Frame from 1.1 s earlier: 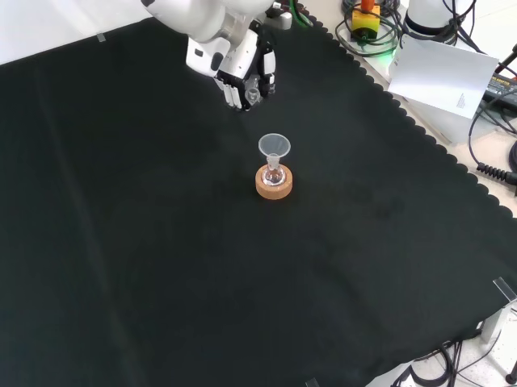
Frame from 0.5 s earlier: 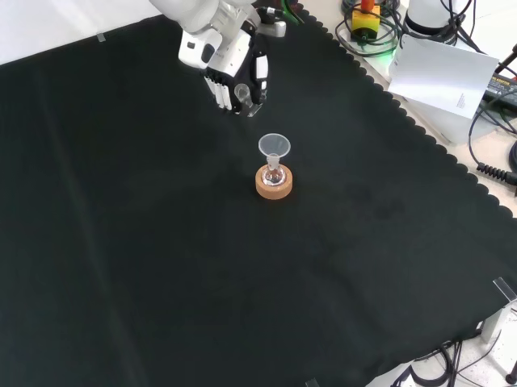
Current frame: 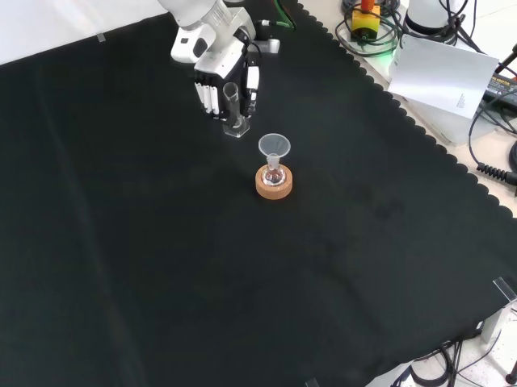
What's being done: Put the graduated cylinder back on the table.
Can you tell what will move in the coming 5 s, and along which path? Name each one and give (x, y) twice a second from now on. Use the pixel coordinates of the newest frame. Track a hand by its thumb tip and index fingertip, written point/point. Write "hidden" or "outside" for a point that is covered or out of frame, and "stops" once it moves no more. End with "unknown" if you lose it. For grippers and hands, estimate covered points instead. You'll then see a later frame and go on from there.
clear glass graduated cylinder: (233, 110) (229, 125) (224, 137) (218, 150) (214, 153) (212, 153) (213, 153) (211, 153) (208, 152) stops
white and black robot hand: (249, 114)/(226, 119) (244, 130)/(220, 134) (238, 145)/(214, 146) (232, 158)/(208, 158) (226, 161)/(203, 161) (224, 161)/(202, 162) (226, 162)/(203, 162) (223, 161)/(199, 162) (221, 159)/(193, 162) (223, 159)/(188, 162) (226, 148)/(177, 150)

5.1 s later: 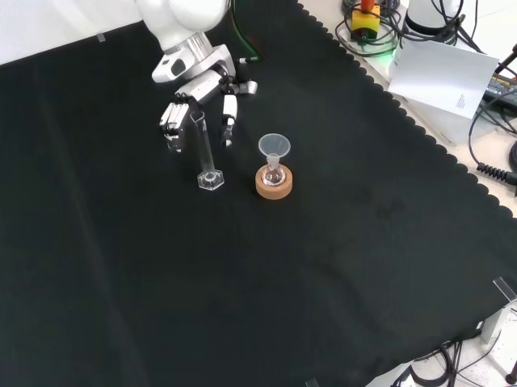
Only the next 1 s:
white and black robot hand: (227, 145)/(174, 147) (230, 116)/(176, 114) (233, 87)/(177, 81)

